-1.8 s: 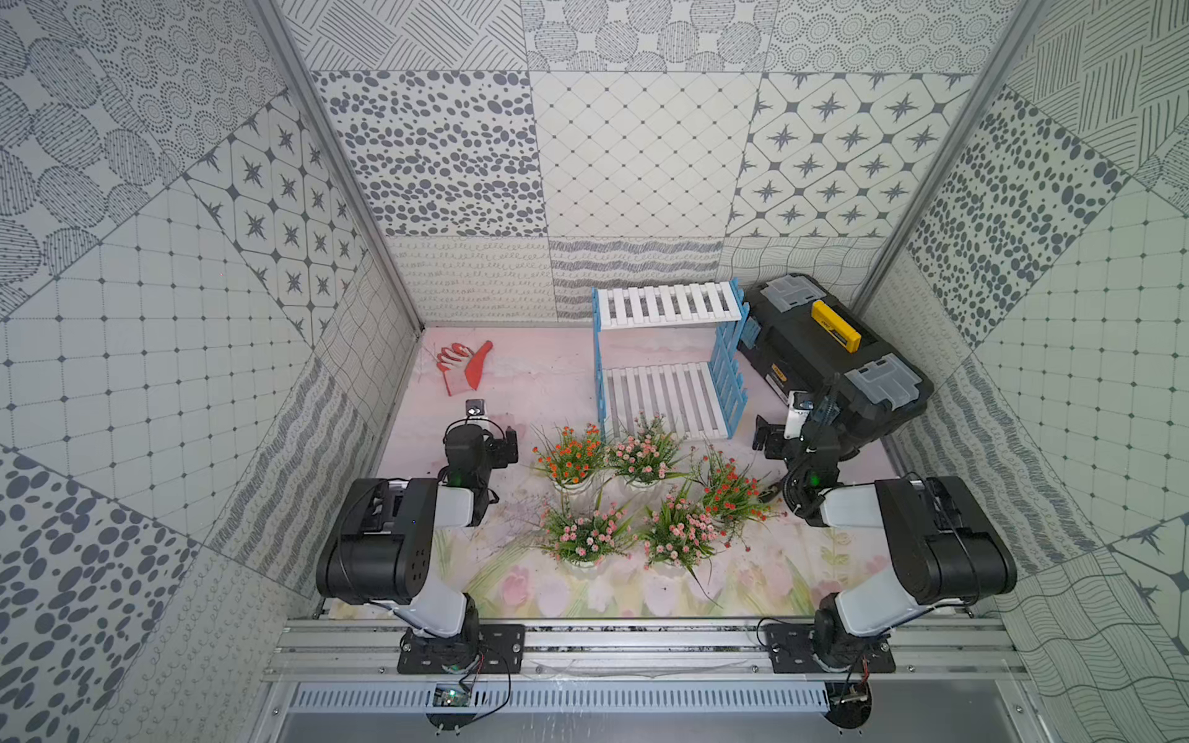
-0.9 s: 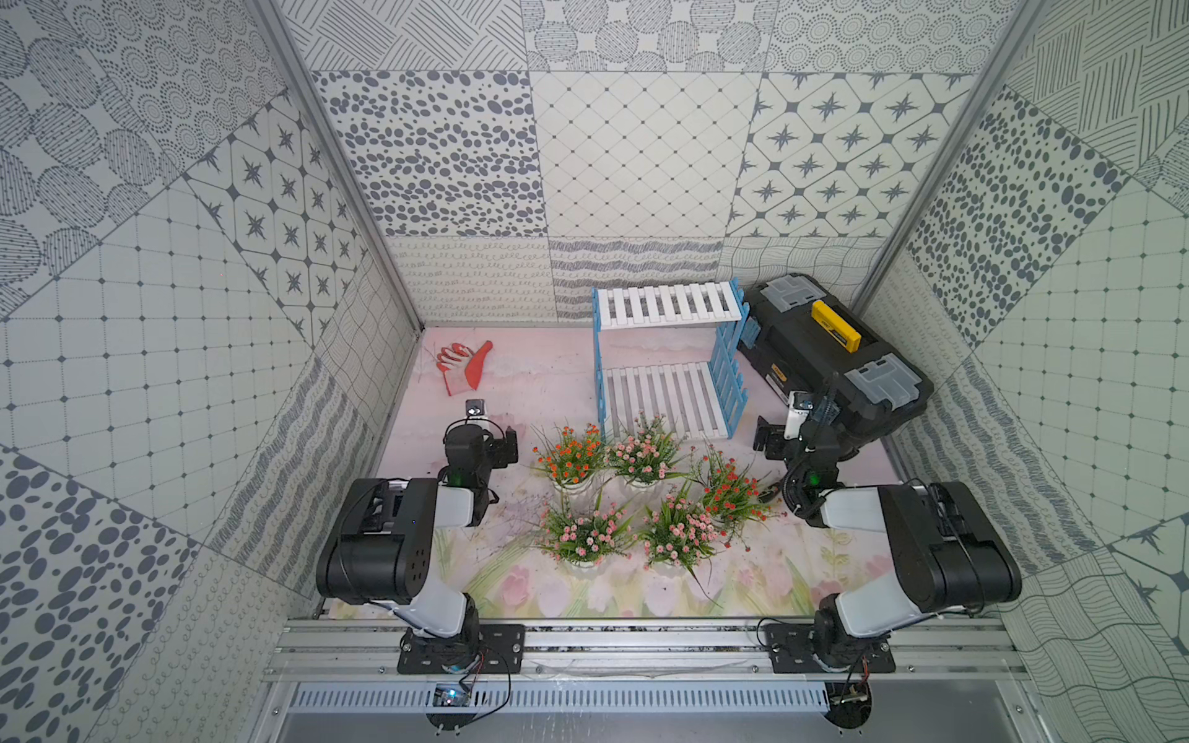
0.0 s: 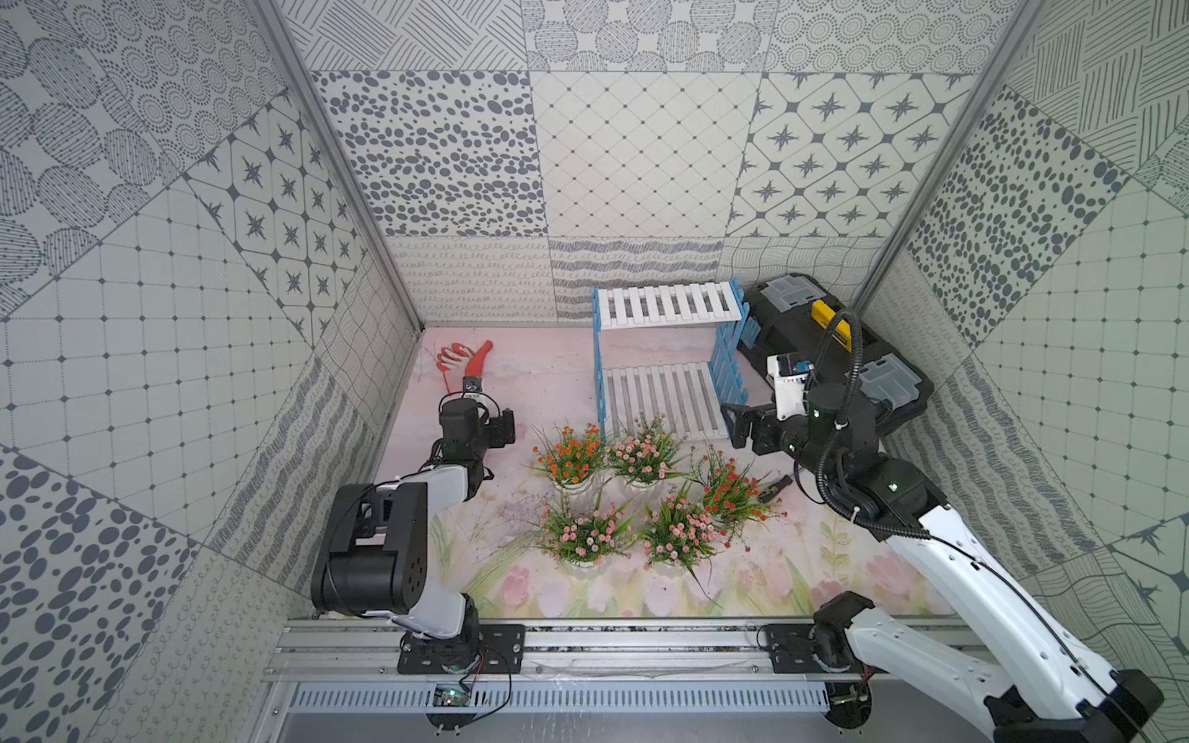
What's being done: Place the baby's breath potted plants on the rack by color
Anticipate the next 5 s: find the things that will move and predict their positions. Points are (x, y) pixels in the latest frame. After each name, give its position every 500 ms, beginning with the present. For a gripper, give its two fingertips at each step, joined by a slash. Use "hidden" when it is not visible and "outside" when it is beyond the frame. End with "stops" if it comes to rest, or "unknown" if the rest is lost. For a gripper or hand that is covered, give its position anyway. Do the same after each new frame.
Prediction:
robot's right gripper: (722, 406)/(770, 397) (665, 497)/(708, 463) (651, 571)/(697, 531) (667, 571)/(716, 546) (666, 596)/(714, 573) (661, 578)/(707, 558) (657, 568)/(700, 545) (649, 554)/(692, 531) (643, 546)/(686, 525) (645, 543)/(686, 525) (656, 541)/(697, 520)

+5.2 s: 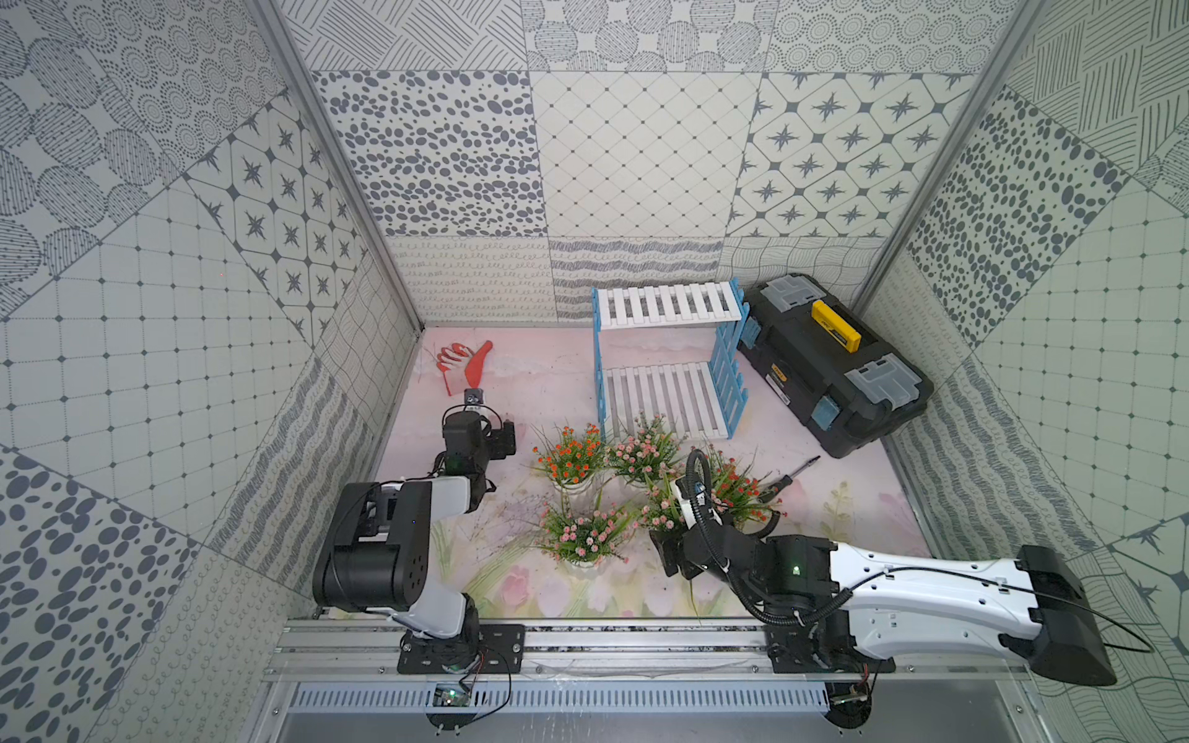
pink baby's breath potted plant: (671, 513) (659, 470) (650, 409) (644, 376) (637, 352) (630, 355) (626, 357) (619, 364) stops
robot's right gripper: (651, 534)/(692, 511) (641, 500)/(684, 473) (634, 426)/(677, 408) (629, 374)/(669, 363) (621, 366)/(658, 356) (618, 377)/(652, 366) (612, 374)/(646, 361) (606, 381)/(638, 368) stops

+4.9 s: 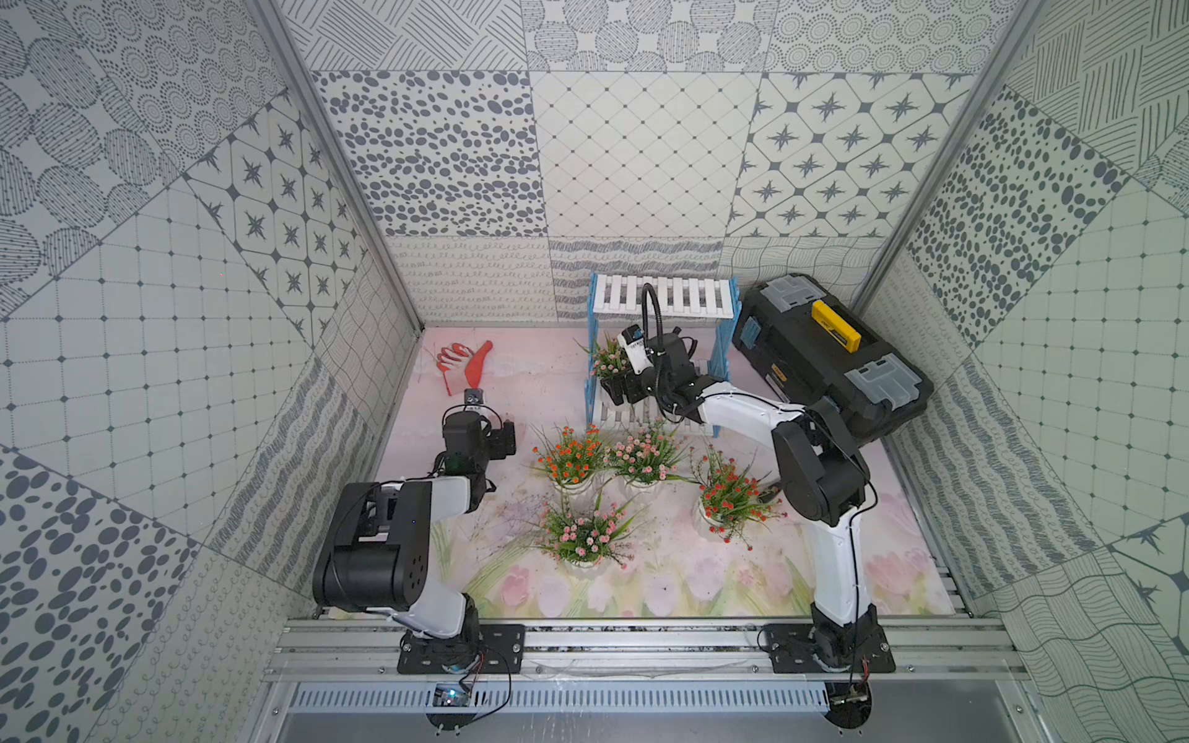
robot's left gripper: (467, 426)/(508, 424) (467, 415)/(508, 413) (471, 402)/(511, 398) (479, 408)/(518, 403) (483, 410)/(521, 404) (484, 410)/(522, 402) (484, 409)/(523, 401) (483, 405)/(522, 396) (500, 387)/(538, 382) (532, 390)/(567, 393) (542, 399)/(575, 403)
robot's right gripper: (601, 382)/(633, 366) (619, 364)/(653, 344) (644, 412)/(677, 390) (649, 479)/(678, 450) (640, 517)/(674, 495) (622, 496)/(662, 481) (625, 503)/(667, 487) (620, 490)/(662, 478) (614, 481)/(656, 470) (611, 473)/(652, 461) (609, 464)/(649, 453)

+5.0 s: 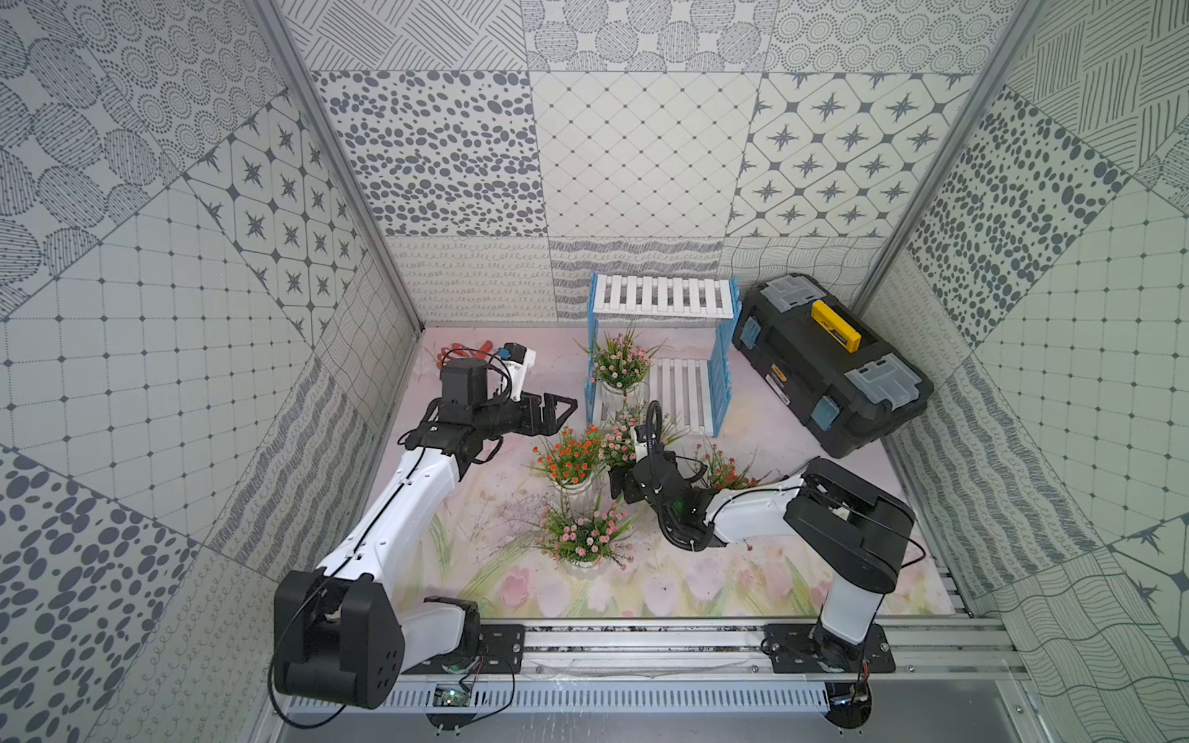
pink baby's breath potted plant: (630, 451) (632, 446) (638, 433) (658, 391) (668, 368) (675, 361) stops
robot's right gripper: (609, 464)/(649, 453) (612, 461)/(651, 450) (620, 448)/(661, 437) (640, 406)/(682, 402) (651, 380)/(692, 382) (654, 367)/(693, 372) (664, 372)/(703, 379) (666, 371)/(704, 378) (664, 372)/(704, 379) (662, 376)/(703, 383) (655, 379)/(697, 384)

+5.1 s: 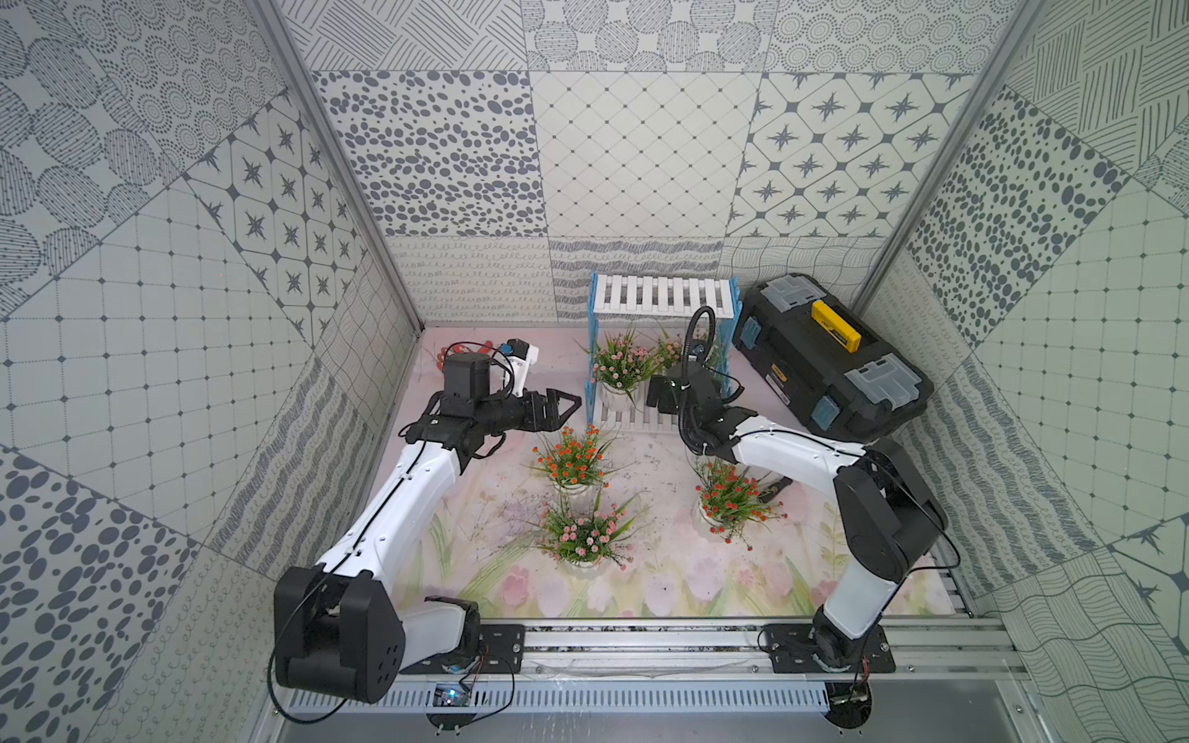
pink baby's breath potted plant: (583, 537) (583, 537) (583, 537) (583, 537) (583, 537) (583, 537) (583, 537) (585, 535) (589, 528) (597, 519) (607, 507)
robot's left gripper: (548, 400)/(580, 402) (533, 410)/(569, 406) (508, 469)/(551, 452) (493, 525)/(539, 500) (492, 564)/(539, 540) (501, 581)/(545, 553) (511, 574)/(553, 546) (520, 569)/(560, 540) (527, 559)/(566, 531) (545, 539)/(583, 513) (564, 514)/(601, 489)
robot's right gripper: (654, 378)/(697, 383) (628, 397)/(670, 391) (620, 457)/(648, 439) (624, 507)/(645, 487) (628, 516)/(651, 498) (627, 533)/(649, 513) (625, 545)/(646, 524) (608, 554)/(629, 531) (599, 555)/(619, 532) (599, 545)/(621, 521) (611, 527)/(637, 503)

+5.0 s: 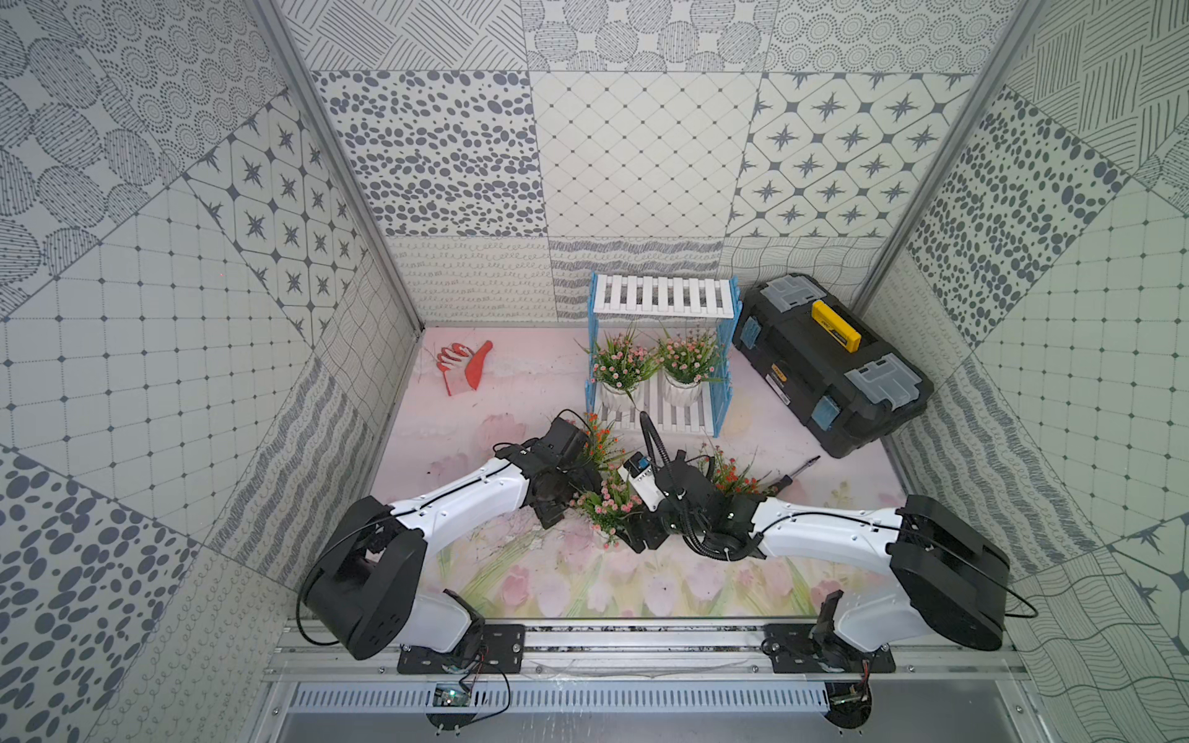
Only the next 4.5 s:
robot's right gripper: (611, 527)/(637, 503) (626, 532)/(654, 500) (631, 558)/(658, 524) (611, 551)/(640, 516) (596, 535)/(627, 502) (591, 529)/(623, 496) (588, 523)/(621, 492) (580, 513)/(613, 482) stops

